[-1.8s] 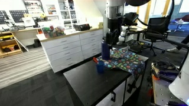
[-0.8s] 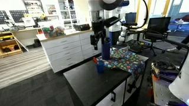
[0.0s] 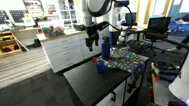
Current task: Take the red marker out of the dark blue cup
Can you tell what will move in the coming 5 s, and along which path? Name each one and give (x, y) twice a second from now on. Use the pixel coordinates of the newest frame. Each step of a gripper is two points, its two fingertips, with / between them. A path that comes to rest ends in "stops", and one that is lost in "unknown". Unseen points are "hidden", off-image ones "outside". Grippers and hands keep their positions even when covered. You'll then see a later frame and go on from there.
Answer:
gripper: (97, 46)/(91, 51) (97, 49)/(92, 54) (97, 51)/(93, 56) (96, 53)/(92, 58) (96, 54)/(93, 59) (97, 55)/(94, 60) (98, 57)/(95, 62) (97, 57)/(94, 61) (96, 57)/(94, 62) (96, 59)/(95, 62) (95, 60)/(95, 62)

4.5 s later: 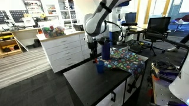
red-capped white marker: (98, 64) (98, 64) (98, 64) (97, 62) (97, 58) (96, 53) (96, 51) (94, 55) (92, 58) (93, 65) (96, 73)
gripper: (96, 59)/(95, 62) (95, 60)/(95, 62) (95, 60)/(95, 61) (93, 57)/(92, 59) (93, 53)/(92, 54) (93, 48)/(92, 49) (92, 46)/(92, 47) (90, 47)/(89, 48) (87, 52)/(85, 53) (89, 60)/(88, 61) (92, 68)/(90, 69)

